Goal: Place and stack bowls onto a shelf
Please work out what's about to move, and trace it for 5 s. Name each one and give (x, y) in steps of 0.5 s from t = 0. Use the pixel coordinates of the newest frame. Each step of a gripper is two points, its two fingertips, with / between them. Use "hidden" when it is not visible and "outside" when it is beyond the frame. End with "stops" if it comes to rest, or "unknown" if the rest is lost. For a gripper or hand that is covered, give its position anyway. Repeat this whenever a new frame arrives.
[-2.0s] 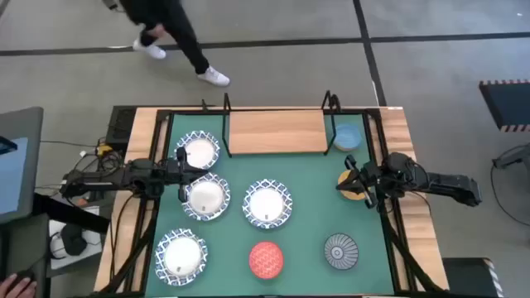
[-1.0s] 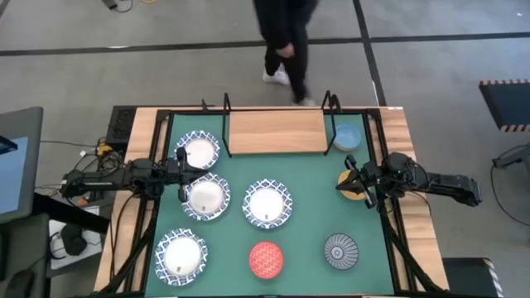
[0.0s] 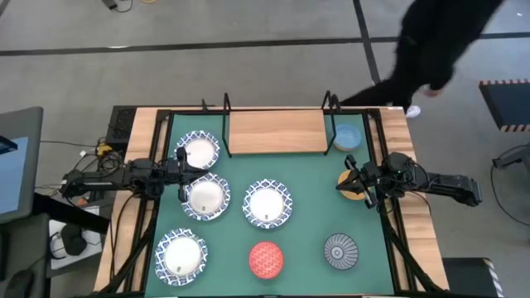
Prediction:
blue bowl: (347, 137) (347, 137) (347, 137) (347, 137) (347, 137) (347, 137) (347, 137) (347, 137) (346, 137) (350, 105) (313, 99)
robot's left gripper: (208, 172)/(208, 172) (206, 167)/(206, 167) (206, 164)/(206, 164) (214, 163)/(214, 164) (216, 148)/(219, 154) (220, 144)/(223, 149) stops
robot's right gripper: (337, 189)/(336, 187) (335, 185)/(335, 184) (335, 166)/(335, 164) (345, 133)/(346, 132) (362, 123)/(370, 123) (360, 132)/(368, 134) (357, 131)/(365, 133) (354, 140)/(362, 141) (353, 136)/(355, 137) (374, 100)/(376, 101) (321, 89)/(322, 88)

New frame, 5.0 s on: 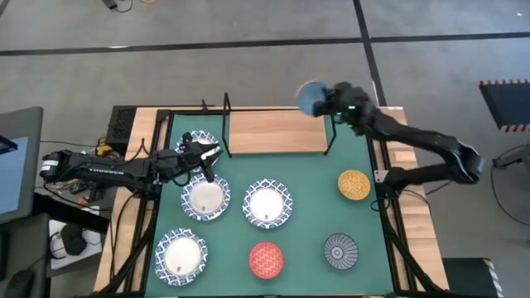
blue bowl: (313, 99) (296, 113) (299, 117) stops
robot's left gripper: (220, 144)/(223, 150) (220, 147)/(223, 152) (220, 147)/(223, 152) (220, 147)/(223, 152) (220, 147)/(223, 152) (220, 147)/(223, 152) (221, 149)/(224, 154) (224, 156)/(227, 162) (226, 163)/(228, 168) stops
robot's right gripper: (321, 89)/(322, 88) (305, 101)/(306, 100) (307, 108)/(308, 106) (308, 114)/(313, 109) (305, 110)/(311, 104) (295, 101)/(302, 93) (298, 149)/(302, 140) (319, 188)/(322, 178) (341, 187)/(347, 181) (347, 174)/(352, 168) (351, 166)/(356, 161)

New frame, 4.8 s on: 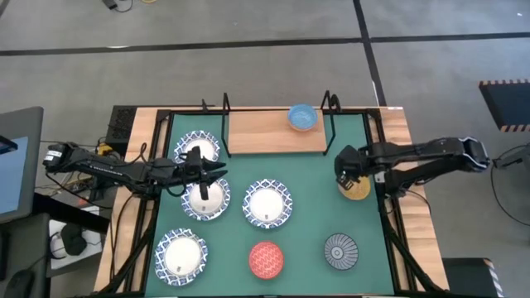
yellow patterned bowl: (354, 185) (354, 185) (354, 185) (354, 185) (354, 185) (347, 186) (339, 188) (328, 189) (302, 182) (282, 158) (279, 134)
robot's left gripper: (226, 165)/(228, 171) (226, 165)/(227, 170) (225, 161)/(227, 167) (218, 132)/(222, 138) (218, 126)/(220, 131) (222, 138)/(224, 142) (219, 139)/(221, 142) (220, 128)/(222, 132) (225, 135)/(227, 140) (235, 134)/(241, 143) (252, 128)/(260, 137)
robot's right gripper: (349, 170)/(355, 164) (351, 164)/(356, 158) (348, 165)/(351, 159) (362, 164)/(364, 158) (356, 172)/(358, 165) (350, 177)/(351, 171) (345, 178)/(345, 177) (324, 177)/(324, 176) (308, 179)/(309, 178) (289, 148)/(290, 148) (287, 127)/(288, 126)

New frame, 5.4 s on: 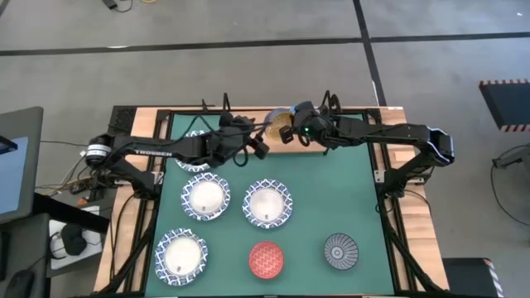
blue bowl: (302, 118) (302, 118) (302, 118) (304, 119) (306, 121) (309, 125) stops
yellow patterned bowl: (280, 124) (279, 120) (298, 108) (307, 110) (308, 116) (309, 121) stops
robot's left gripper: (255, 117)/(265, 124) (259, 117)/(265, 122) (262, 119)/(268, 123) (265, 122)/(271, 127) (267, 125)/(271, 131) (268, 130)/(272, 136) (266, 131)/(270, 136) (253, 126)/(258, 131) (248, 123)/(252, 129) (253, 129)/(256, 135) (258, 137)/(259, 144)
robot's right gripper: (288, 119)/(289, 118) (289, 111)/(291, 111) (302, 93)/(303, 92) (311, 101)/(312, 100) (312, 106)/(312, 105) (315, 114)/(316, 113) (314, 110)/(318, 105) (300, 124)/(305, 119) (300, 126)/(304, 121) (302, 133)/(307, 128) (333, 208)/(337, 201)

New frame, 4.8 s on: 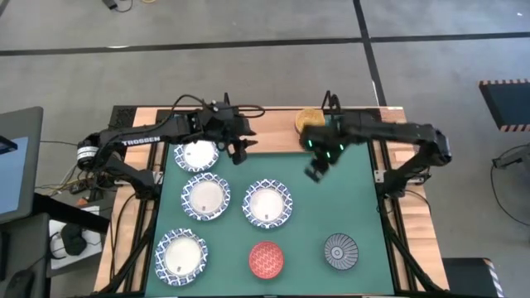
grey striped bowl: (340, 251) (340, 251) (341, 249) (339, 251) (336, 250) (325, 241) (310, 224) (303, 204) (297, 164) (302, 140) (311, 121)
robot's left gripper: (256, 135)/(257, 141) (259, 140)/(260, 146) (258, 141)/(259, 147) (262, 138)/(263, 144) (262, 138)/(263, 144) (262, 136)/(264, 142) (263, 134)/(264, 141) (267, 128)/(269, 134) (265, 130)/(267, 136) (258, 129)/(261, 135) (255, 130)/(258, 136)
robot's right gripper: (319, 173)/(323, 167) (333, 237)/(336, 230) (336, 242)/(338, 235) (336, 240)/(339, 234) (337, 237)/(341, 229) (329, 227)/(330, 226) (317, 210)/(318, 209) (311, 191)/(312, 190) (302, 153)/(302, 152) (315, 106)/(316, 105) (314, 105)/(315, 104)

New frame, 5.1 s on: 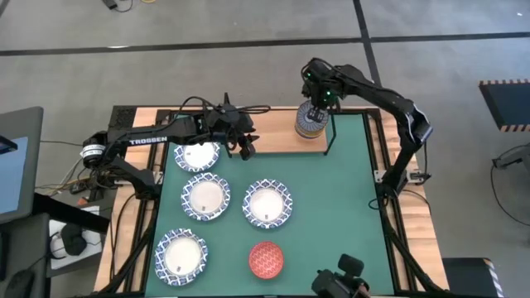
robot's left gripper: (256, 130)/(259, 136) (256, 131)/(259, 137) (256, 133)/(260, 138) (251, 131)/(254, 137) (247, 130)/(251, 135) (239, 125)/(243, 130) (203, 125)/(208, 128) (190, 130)/(196, 131) (180, 141)/(189, 140) (186, 141)/(195, 141) (198, 153)/(205, 155)
robot's right gripper: (316, 105)/(316, 104) (313, 108)/(314, 106) (312, 112)/(314, 108) (310, 106)/(314, 98) (305, 111)/(307, 107) (300, 101)/(303, 97) (300, 103)/(303, 100) (296, 114)/(298, 110) (297, 116)/(300, 112) (289, 121)/(291, 118) (276, 160)/(278, 156)

